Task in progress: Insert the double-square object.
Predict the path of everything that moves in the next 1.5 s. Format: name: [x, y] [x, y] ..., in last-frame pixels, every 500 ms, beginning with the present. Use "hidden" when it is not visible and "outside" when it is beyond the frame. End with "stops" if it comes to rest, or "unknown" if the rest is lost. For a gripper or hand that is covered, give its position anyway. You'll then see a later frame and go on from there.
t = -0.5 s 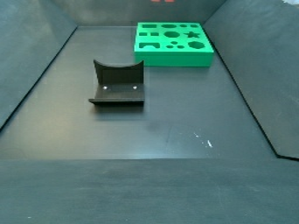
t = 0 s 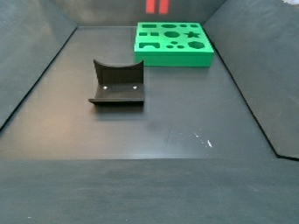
red double-square peg: [157, 6] [152, 10] [152, 13] [149, 14]

